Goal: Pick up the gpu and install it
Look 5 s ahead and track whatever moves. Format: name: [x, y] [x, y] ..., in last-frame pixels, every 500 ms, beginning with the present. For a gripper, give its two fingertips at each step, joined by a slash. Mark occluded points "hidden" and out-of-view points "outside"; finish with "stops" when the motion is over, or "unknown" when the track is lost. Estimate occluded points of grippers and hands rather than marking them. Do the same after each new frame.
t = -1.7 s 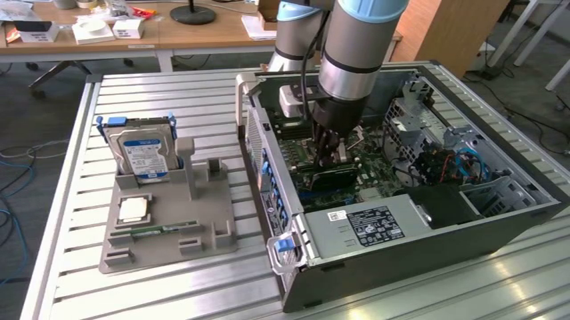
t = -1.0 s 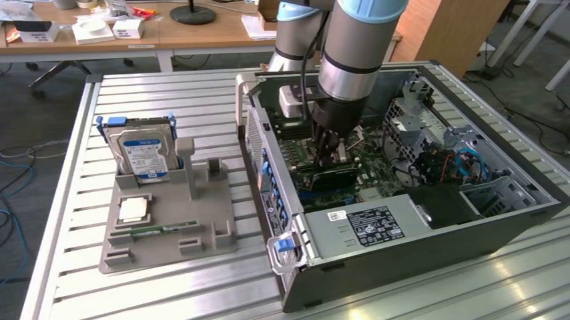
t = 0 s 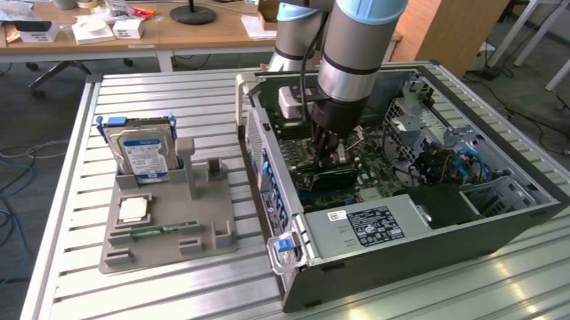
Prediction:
gripper: [318, 172]/[318, 172] [318, 173]/[318, 173] [318, 173]/[318, 173] [318, 173]/[318, 173] [318, 171]/[318, 171] [319, 166]/[319, 166] [321, 159]/[321, 159] [323, 155]/[323, 155] stops

